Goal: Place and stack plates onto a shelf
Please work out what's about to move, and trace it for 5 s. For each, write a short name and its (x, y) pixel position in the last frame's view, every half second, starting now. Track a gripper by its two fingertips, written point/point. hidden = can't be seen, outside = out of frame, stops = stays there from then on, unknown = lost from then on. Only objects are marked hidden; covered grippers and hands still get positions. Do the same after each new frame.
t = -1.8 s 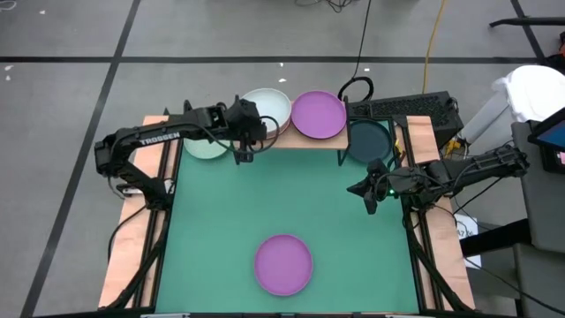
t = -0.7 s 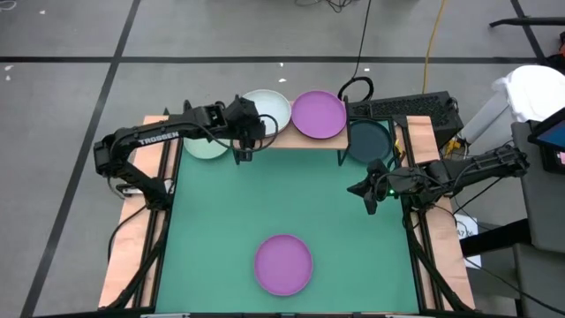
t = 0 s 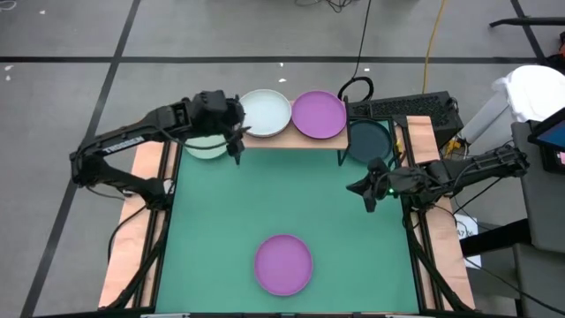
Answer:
robot's left gripper: (246, 115)/(250, 127) (243, 120)/(249, 131) (247, 125)/(252, 137) (247, 126)/(252, 138) (247, 129)/(253, 139) (247, 139)/(254, 148) stops
robot's right gripper: (347, 187)/(347, 187) (338, 187)/(338, 187) (338, 174)/(338, 174) (347, 159)/(347, 159) (367, 151)/(367, 151) (365, 165)/(366, 165) (366, 163)/(370, 157) (366, 166)/(372, 157) (366, 171)/(371, 161) (372, 166)/(375, 156) (381, 172)/(383, 162)

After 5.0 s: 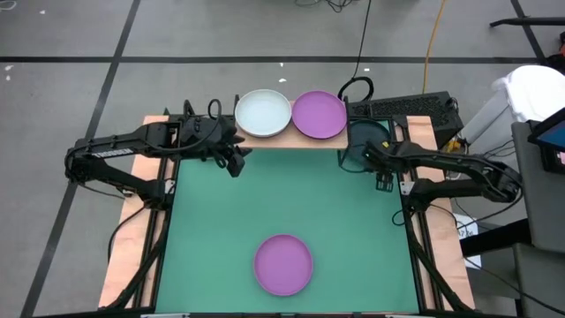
dark teal plate: (367, 141) (367, 141) (367, 141) (367, 140) (369, 140) (374, 135) (384, 125) (392, 108) (392, 92) (366, 87) (342, 96)
robot's right gripper: (381, 172)/(383, 162) (374, 166)/(375, 156) (369, 167)/(369, 158) (367, 163)/(367, 161) (368, 161)/(368, 161) (374, 157)/(374, 156) (381, 149)/(381, 149) (389, 137)/(389, 137) (387, 121)/(387, 121) (361, 119)/(361, 119) (339, 126)/(339, 126)

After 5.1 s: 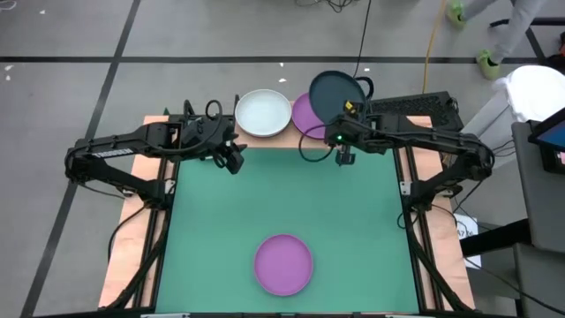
dark teal plate: (337, 98) (330, 94) (327, 97) (325, 101) (322, 105) (320, 107) (320, 109) (320, 111) (320, 113) stops
robot's left gripper: (239, 136)/(247, 145) (234, 138)/(242, 149) (230, 153)/(237, 163) (231, 170)/(237, 181) (236, 174)/(242, 184) stops
robot's right gripper: (337, 128)/(337, 128) (330, 124)/(330, 124) (325, 125)/(325, 125) (326, 129)/(326, 129) (326, 131)/(326, 131) (326, 128)/(326, 128) (328, 135)/(328, 134) (328, 135)/(328, 134) (328, 137)/(326, 129) (329, 133)/(328, 124) (328, 139)/(328, 130)

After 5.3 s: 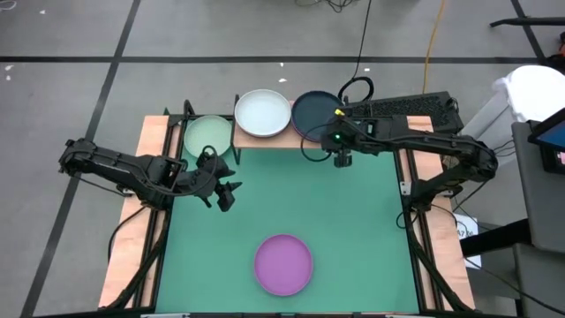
robot's left gripper: (236, 173)/(242, 183) (236, 173)/(242, 183) (225, 170)/(232, 179) (206, 168)/(214, 176) (207, 160)/(212, 170) (209, 164)/(213, 174) (208, 160)/(213, 170) (205, 156)/(211, 164) (203, 148)/(211, 154) (209, 148)/(217, 154) (211, 151)/(218, 157)
robot's right gripper: (330, 138)/(330, 129) (335, 140)/(339, 131) (334, 162)/(338, 154) (338, 173)/(342, 165) (340, 175)/(343, 166) (346, 182)/(349, 175) (337, 187)/(340, 180) stops

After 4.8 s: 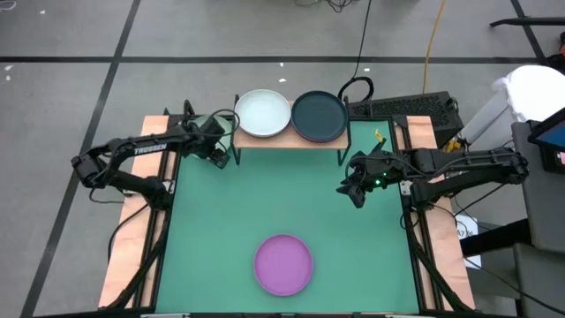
light green plate: (207, 137) (208, 137) (212, 137) (216, 136) (213, 135) (210, 134) (202, 121) (195, 102) (195, 91) (207, 88) (230, 80)
robot's left gripper: (210, 150)/(218, 155) (209, 155)/(217, 161) (216, 153)/(223, 160) (220, 156)/(224, 161) (222, 156)/(222, 156) (221, 154)/(221, 154) (218, 141)/(218, 141) (210, 123)/(211, 123) (205, 111)/(205, 111) (218, 114)/(218, 114) (239, 111)/(239, 111)
robot's right gripper: (336, 190)/(340, 184) (336, 190)/(339, 184) (336, 190)/(339, 184) (335, 189)/(338, 184) (335, 189)/(338, 184) (335, 189)/(338, 183) (333, 184)/(337, 179) (333, 174)/(338, 169) (333, 187)/(336, 181) (335, 198)/(337, 191) (336, 198)/(338, 191)

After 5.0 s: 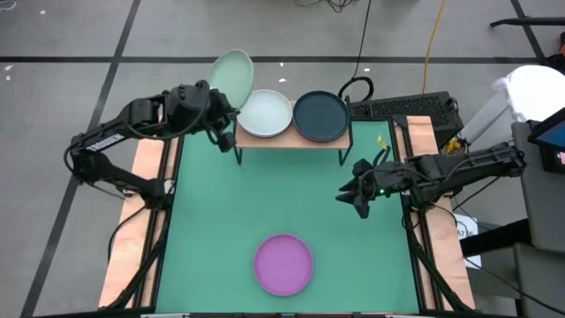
light green plate: (230, 80) (249, 72) (255, 83) (260, 94) (266, 105) (266, 106) (266, 107) (266, 109) stops
robot's left gripper: (239, 111)/(239, 111) (254, 103)/(255, 103) (267, 110)/(267, 111) (271, 121)/(271, 121) (267, 126)/(267, 127) (265, 128)/(265, 129) (265, 127)/(265, 129) (266, 126)/(267, 131) (265, 128)/(267, 133) (264, 150)/(266, 155) (262, 177)/(263, 183)
robot's right gripper: (336, 198)/(338, 191) (337, 198)/(339, 191) (338, 204)/(340, 197) (339, 205)/(340, 198) (339, 205)/(340, 197) (338, 203)/(340, 196) (338, 203)/(340, 196) (338, 203)/(340, 196) (339, 204)/(341, 196) (342, 213)/(342, 205) (340, 238)/(338, 229)

